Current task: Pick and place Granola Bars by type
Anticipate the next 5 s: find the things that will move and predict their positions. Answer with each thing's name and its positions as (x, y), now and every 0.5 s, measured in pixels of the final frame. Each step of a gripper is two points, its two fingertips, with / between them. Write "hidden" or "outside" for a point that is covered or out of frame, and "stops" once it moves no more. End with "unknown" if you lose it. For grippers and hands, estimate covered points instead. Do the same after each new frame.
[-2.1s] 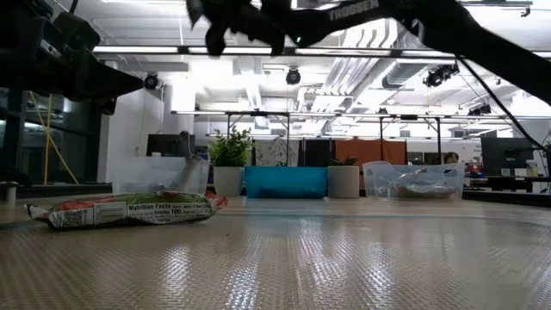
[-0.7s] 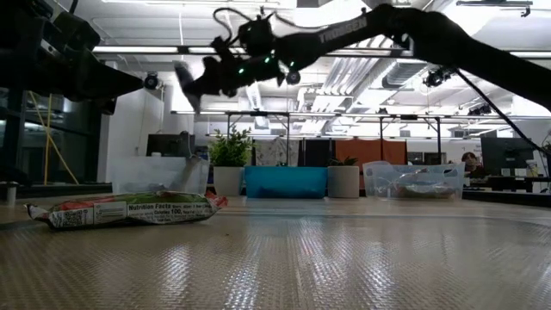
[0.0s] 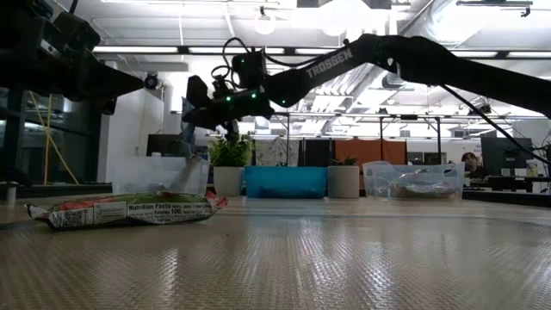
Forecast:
blue granola bar: (187, 127) (175, 127) (169, 135) (158, 166) (153, 184) stops
right gripper: (182, 117)/(185, 120) (168, 118)/(171, 121) (164, 112)/(171, 117) (161, 96)/(169, 100) outside outside outside (189, 97)/(194, 101) (186, 129)/(192, 133) (152, 144)/(150, 150) (168, 212)/(156, 189)

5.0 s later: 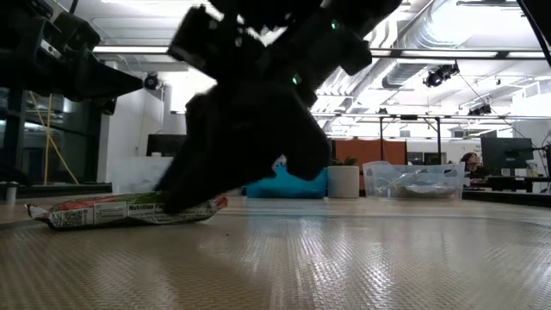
green and red granola bar: (127, 210) (127, 210) (131, 208) (103, 178) (65, 134) hidden hidden hidden hidden hidden hidden
right gripper: (168, 212)/(156, 189) (177, 220)/(182, 205) (182, 215)/(185, 208) (151, 187)/(155, 181) (116, 148)/(119, 142) outside outside outside outside outside outside

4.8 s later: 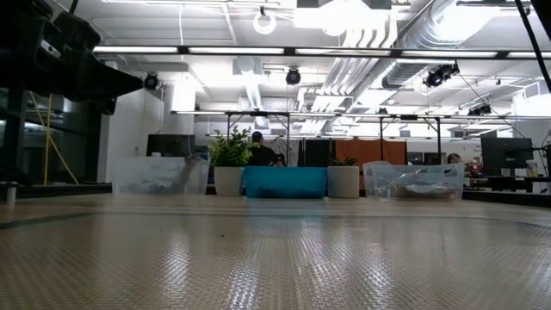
green and red granola bar: hidden hidden hidden (297, 132) (285, 158) hidden hidden hidden hidden hidden hidden
right gripper: outside outside outside (312, 129)/(315, 127) (301, 157)/(304, 155) (304, 168)/(307, 166) (308, 179)/(311, 177) (310, 181)/(314, 179) (297, 128)/(300, 128) (295, 59)/(294, 47) outside

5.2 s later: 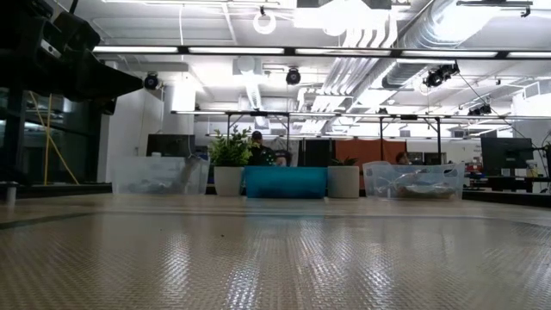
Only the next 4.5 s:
right gripper: outside outside outside (442, 1)/(444, 4) (437, 20)/(440, 24) (433, 45)/(434, 50) (432, 67)/(434, 71) (435, 71)/(437, 75) stops

